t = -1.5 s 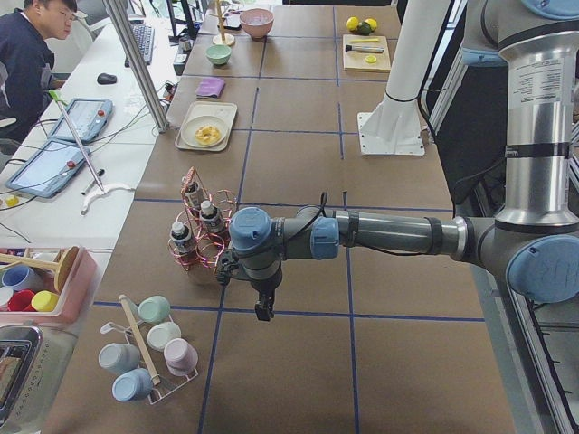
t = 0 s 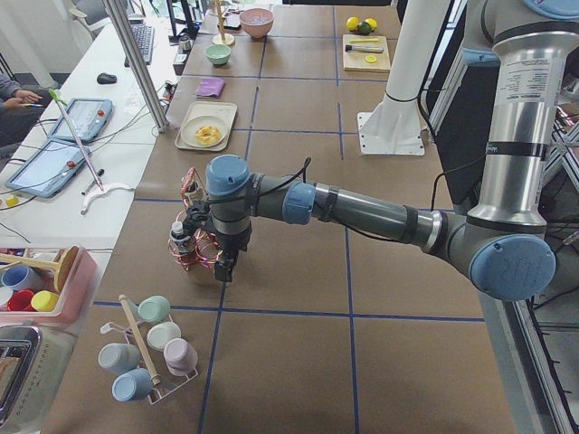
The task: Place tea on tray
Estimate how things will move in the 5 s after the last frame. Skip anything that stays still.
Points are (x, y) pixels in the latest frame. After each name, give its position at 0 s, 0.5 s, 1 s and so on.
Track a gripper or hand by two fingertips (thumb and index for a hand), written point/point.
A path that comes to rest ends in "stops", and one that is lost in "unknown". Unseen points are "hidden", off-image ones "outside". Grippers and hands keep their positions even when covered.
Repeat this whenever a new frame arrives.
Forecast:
tea bottle with white cap: hidden hidden (214, 222) (214, 222) (214, 222) (214, 222) (214, 221) (214, 218) (214, 215) (214, 212) (213, 209)
human hand on the left: (34, 95)/(42, 99) outside outside outside (15, 99)/(22, 103) (24, 100)/(33, 104) (35, 99)/(45, 104) (61, 91)/(70, 95) (86, 82)/(95, 86) (110, 73)/(119, 77) (110, 73)/(119, 77)
robot's left gripper: (222, 259)/(236, 233) (222, 231)/(233, 207) (219, 217)/(225, 195) (206, 209)/(211, 190) (201, 213)/(206, 195) (201, 214)/(206, 198) (201, 214)/(206, 200) (202, 212)/(205, 203) (202, 209)/(204, 201) (201, 201)/(204, 193) (197, 195)/(200, 187)

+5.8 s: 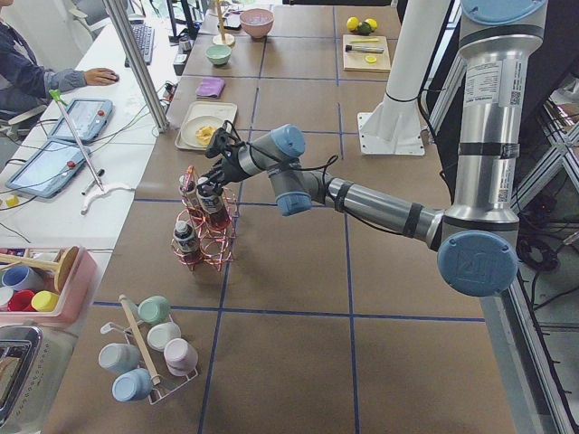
tea bottle with white cap: (213, 203) (222, 188) (231, 174) (240, 159) (251, 141) (263, 123) (271, 113) stops
human hand on the left: (110, 73)/(119, 77) outside outside outside outside outside (53, 87)/(61, 86) (53, 88)/(60, 88) (52, 91)/(58, 90) stops
robot's left gripper: (198, 189)/(202, 181) (209, 182)/(212, 173) (210, 172)/(213, 163) (226, 147)/(229, 139) (249, 113)/(251, 107) (261, 99)/(261, 94) (267, 98)/(267, 93) (269, 102)/(269, 93) (275, 92)/(277, 76) (271, 125)/(277, 111) (270, 187)/(275, 169)

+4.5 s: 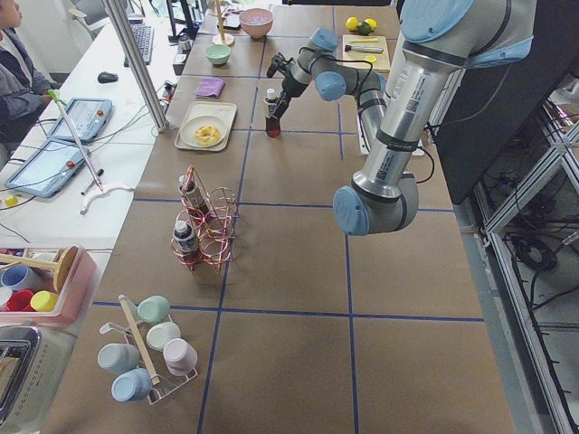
tea bottle with white cap: (272, 114) (272, 114) (272, 114) (272, 114) (272, 114) (272, 114) (272, 114) (272, 114) (272, 114) (267, 110) (257, 103)
human hand on the left: (51, 93)/(55, 93) (50, 94)/(55, 93) (48, 94)/(54, 94) (44, 95)/(50, 95) (40, 95)/(46, 97) (34, 93)/(40, 96) (27, 91)/(33, 94) (20, 89)/(26, 91) stops
human hand on the right: outside outside outside outside (40, 84)/(49, 85) (35, 83)/(43, 85) (29, 82)/(36, 86) (24, 80)/(28, 87) stops
robot's left gripper: (271, 124)/(277, 109) (270, 186)/(275, 168) (258, 269)/(266, 242) (268, 305)/(273, 273) stops
robot's right gripper: (289, 6)/outside (287, 6)/outside (281, 9)/(278, 2) (272, 21)/(271, 15) (268, 43)/(270, 36) (267, 70)/(271, 61) (263, 93)/(266, 81) (266, 99)/(268, 90) (268, 100)/(270, 92) (269, 99)/(270, 95) (252, 86)/(254, 81)

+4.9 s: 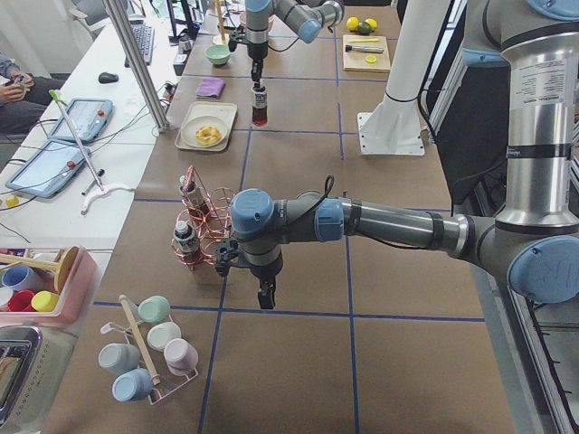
tea bottle with white cap: (260, 104) (243, 99) (226, 94) (217, 92) stops
robot's left gripper: (271, 304)/(274, 272) (271, 304)/(274, 272) (270, 301)/(273, 270) (269, 300)/(273, 268) (268, 301)/(272, 269) (269, 302)/(272, 270) (269, 303)/(272, 271) (270, 308)/(274, 276) (273, 314)/(276, 282) (278, 318)/(280, 285) (279, 317)/(281, 284)
robot's right gripper: (258, 90)/(260, 85) (222, 73)/(224, 68) (210, 74)/(211, 69) (209, 76)/(211, 72) (210, 79)/(212, 73) (203, 69)/(209, 58) (218, 42)/(221, 32) (254, 22)/(251, 12) (285, 5)/outside (299, 3)/outside (297, 3)/outside

